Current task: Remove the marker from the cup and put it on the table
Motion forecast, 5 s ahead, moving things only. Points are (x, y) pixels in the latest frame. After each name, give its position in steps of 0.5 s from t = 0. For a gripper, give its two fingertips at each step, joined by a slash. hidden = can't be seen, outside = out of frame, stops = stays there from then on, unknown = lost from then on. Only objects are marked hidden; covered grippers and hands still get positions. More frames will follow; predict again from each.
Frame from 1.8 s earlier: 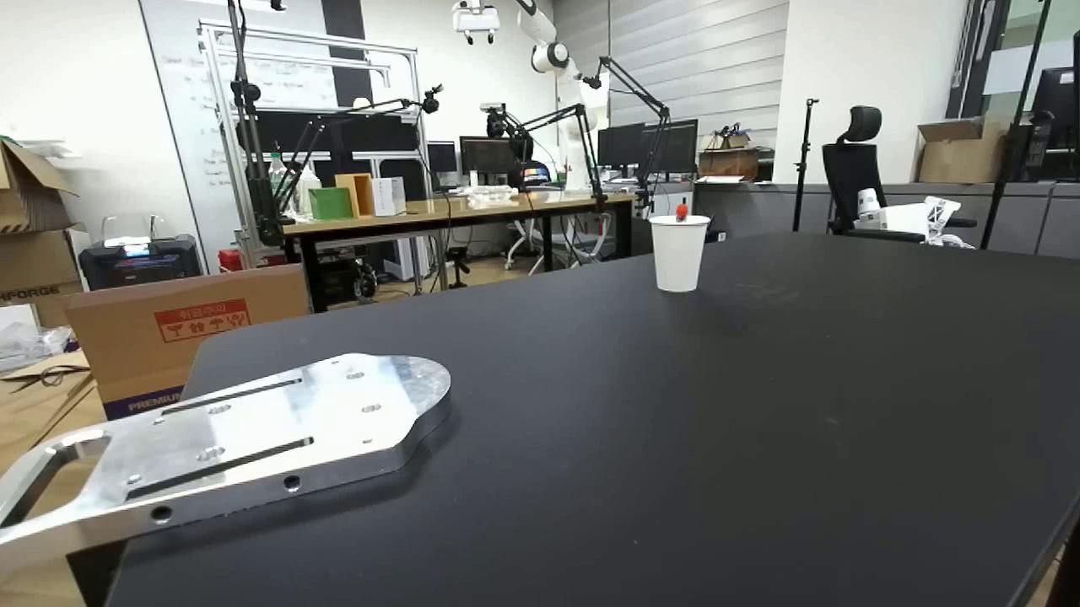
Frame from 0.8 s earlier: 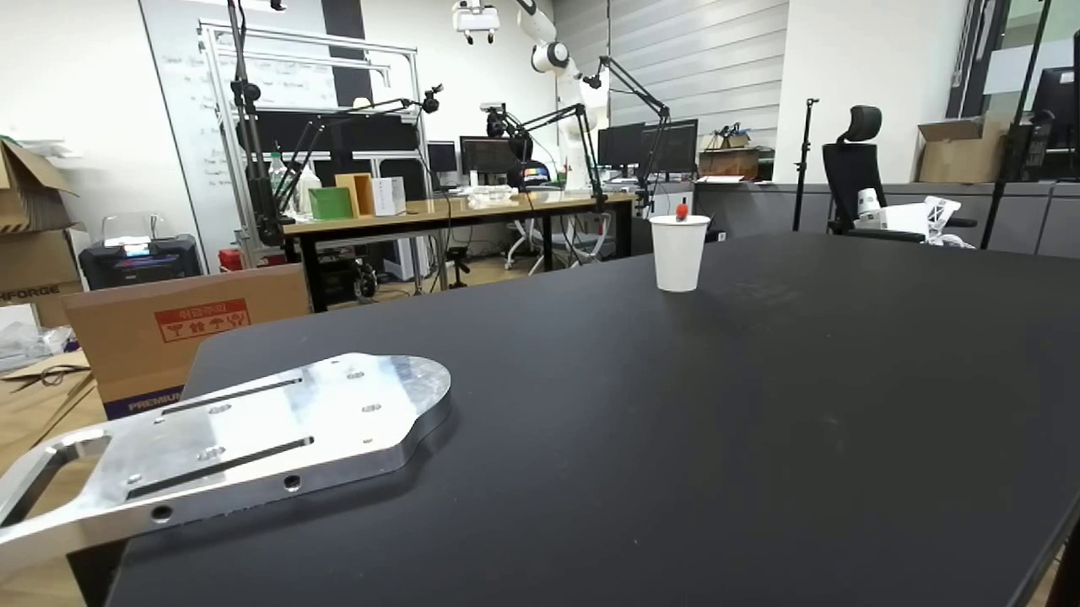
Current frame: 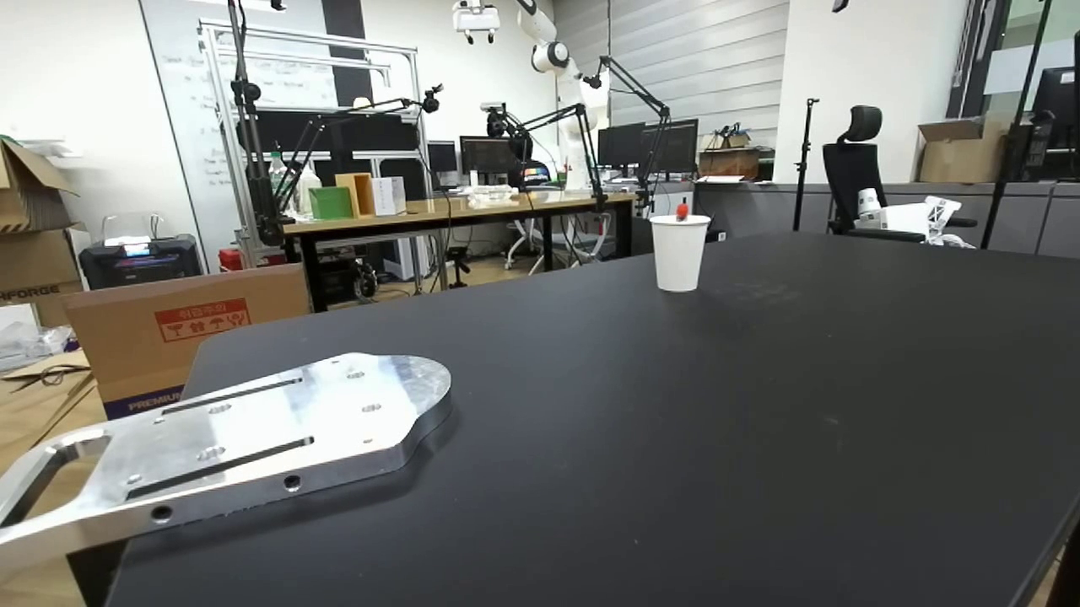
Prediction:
gripper: (836, 8)/outside (837, 9)/outside (831, 18)/(763, 4) (773, 101)/(712, 88) (757, 174)/(697, 165) (739, 188)/(680, 176) (726, 191)/(670, 177) (722, 196)/(665, 182) (716, 208)/(660, 193) (717, 214)/(660, 199) (713, 219)/(662, 205)

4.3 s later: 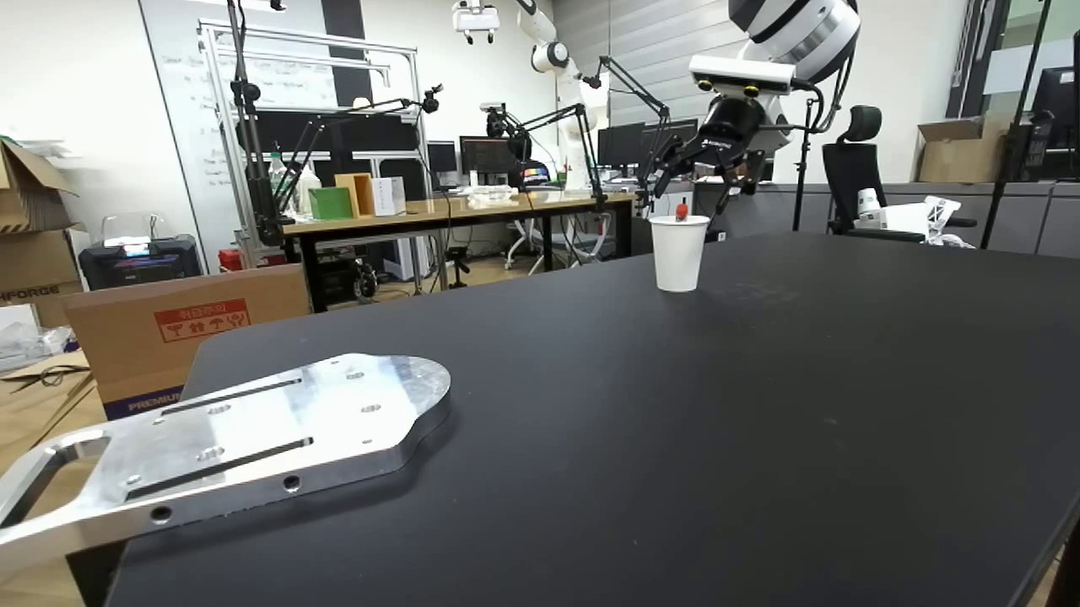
grey marker with red cap: (677, 246) (677, 246) (677, 246) (676, 245) (670, 224) (661, 154) (657, 123) (627, 164) (600, 207) (610, 253) (650, 295)
gripper: (716, 213)/(659, 198) (717, 216)/(660, 202) (700, 220)/(668, 212) (687, 215)/(676, 212) (679, 195)/(668, 191) (671, 107)/(658, 103) (684, 73)/(669, 69) (651, 149)/(638, 145) (611, 200)/(598, 197) (632, 256)/(620, 255) (681, 306)/(668, 306)

